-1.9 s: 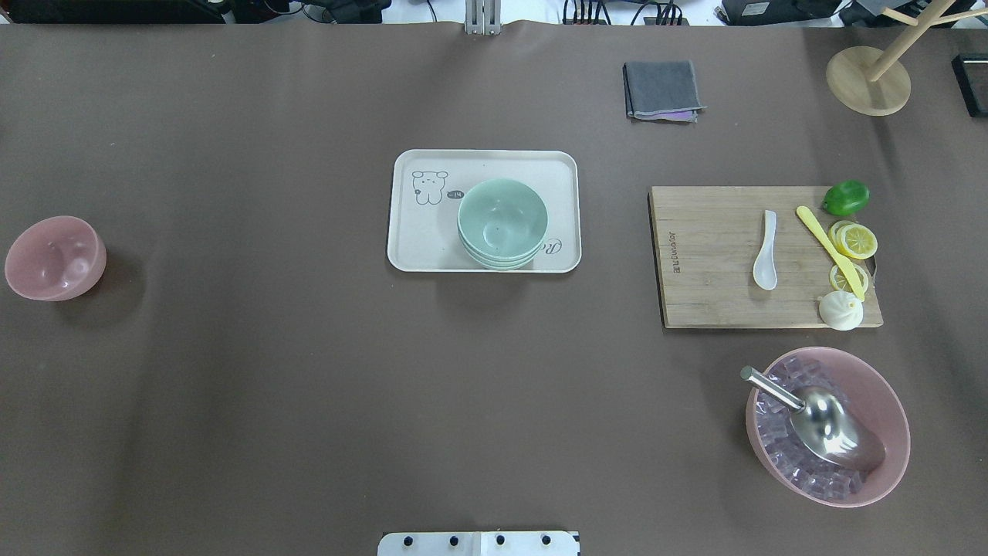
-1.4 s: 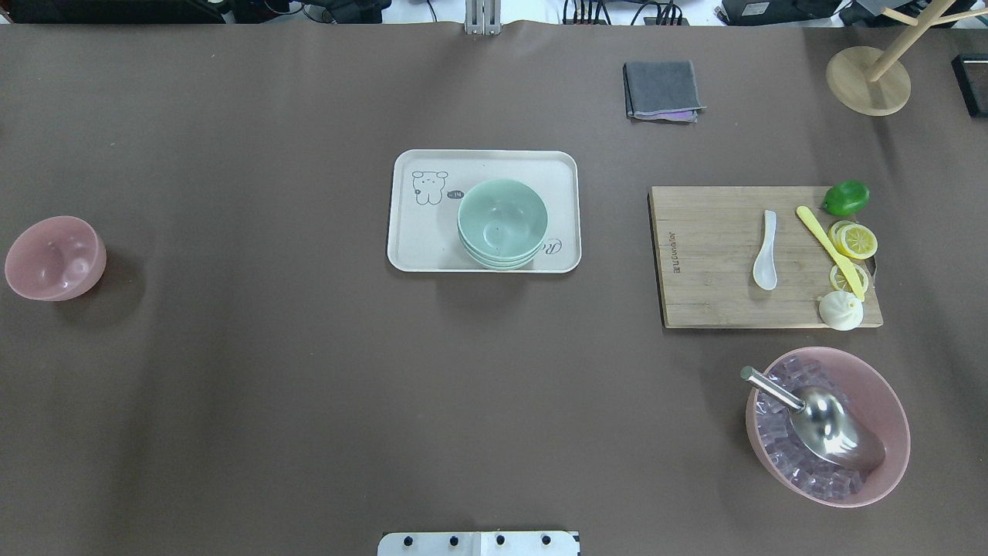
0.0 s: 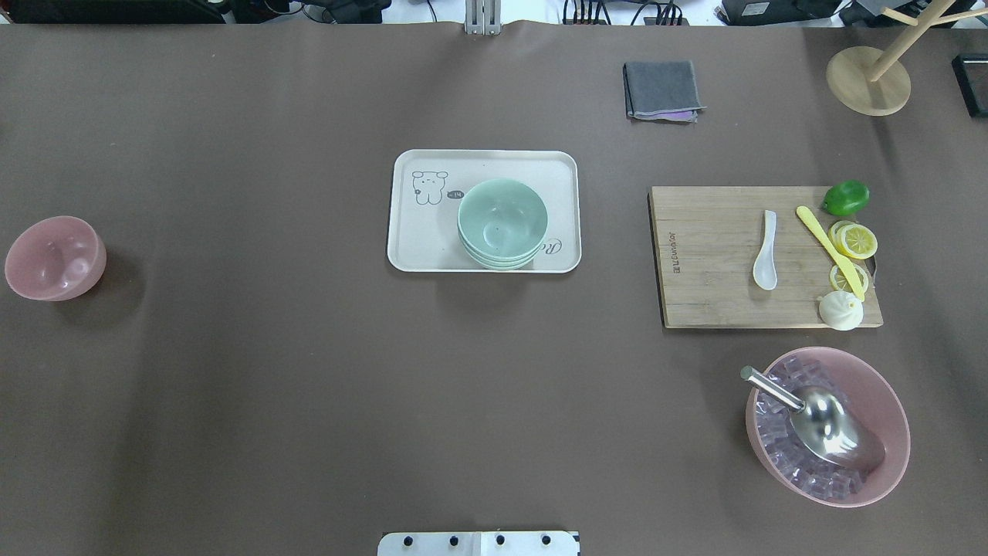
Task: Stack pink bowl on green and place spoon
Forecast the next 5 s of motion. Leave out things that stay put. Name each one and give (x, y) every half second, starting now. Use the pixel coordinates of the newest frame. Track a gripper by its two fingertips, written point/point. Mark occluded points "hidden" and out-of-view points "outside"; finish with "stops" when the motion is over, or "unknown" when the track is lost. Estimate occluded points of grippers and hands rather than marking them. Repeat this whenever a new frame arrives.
small pink bowl: (56, 258) (56, 258) (56, 258) (56, 258) (56, 258) (59, 256) (89, 243) (189, 203) (291, 175) (396, 184) (474, 190)
robot's left gripper: outside outside outside outside outside/(48, 227) (15, 243)/(48, 244) (40, 243)/(43, 243) (105, 198)/(108, 198) (282, 183)/(285, 182) (397, 193)/(400, 192) (429, 201)/(432, 200)
robot's right gripper: outside outside (902, 196)/(959, 194) (812, 218)/(867, 216) (780, 226)/(834, 226) (772, 224)/(827, 225) (767, 221)/(821, 221) (754, 216)/(809, 216) (741, 230)/(795, 232) (745, 240)/(790, 244) (756, 244)/(771, 246)

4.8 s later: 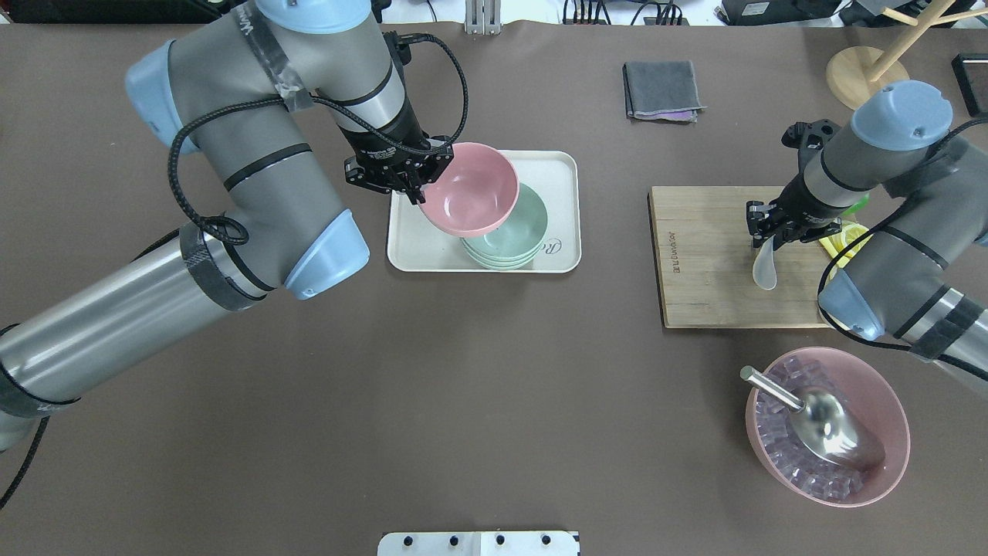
small pink bowl: (468, 190) (488, 192) (508, 193) (514, 192) (503, 212) stops
white ceramic spoon: (766, 255) (767, 256) (767, 258) (764, 256) (697, 221) (595, 196) (569, 199) (543, 202) (516, 205) stops
robot's left gripper: (419, 196)/(422, 195) (450, 204)/(453, 203) (464, 202)/(466, 201) (462, 197)/(470, 195) (317, 207)/(373, 198) (154, 232)/(214, 230) (133, 239)/(193, 238) (88, 236)/(150, 236) outside/(27, 239) outside outside
robot's right gripper: (750, 242)/(778, 246) (759, 245)/(769, 246) (757, 244)/(767, 245) (750, 238)/(760, 240) (689, 200)/(700, 202) (561, 177)/(571, 182) (516, 175)/(526, 181) (568, 166)/(608, 185) (762, 154)/(820, 164) (917, 164)/(976, 163) (966, 180)/outside

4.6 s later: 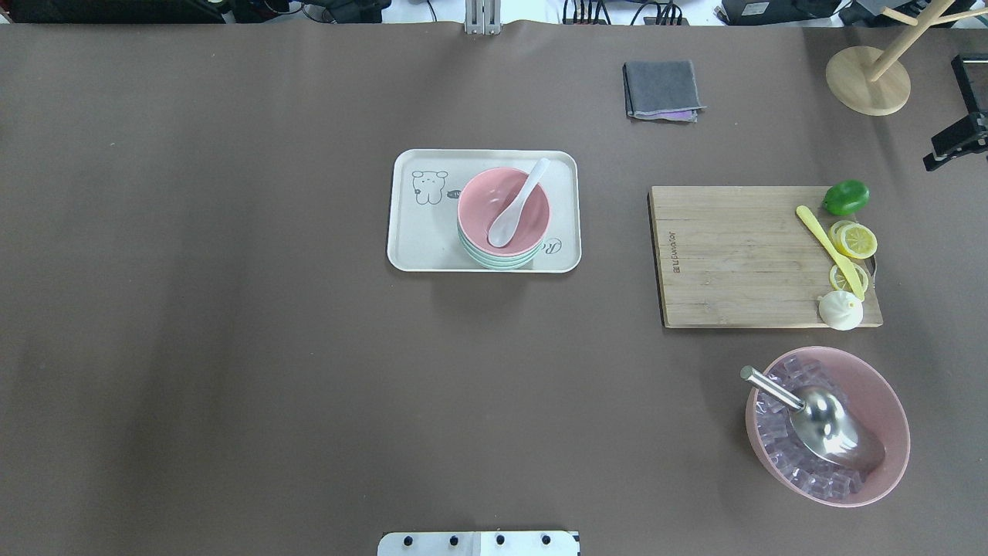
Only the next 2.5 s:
robot's right gripper: (927, 167)/(986, 165) (971, 180)/outside (983, 181)/outside outside outside (986, 176)/outside

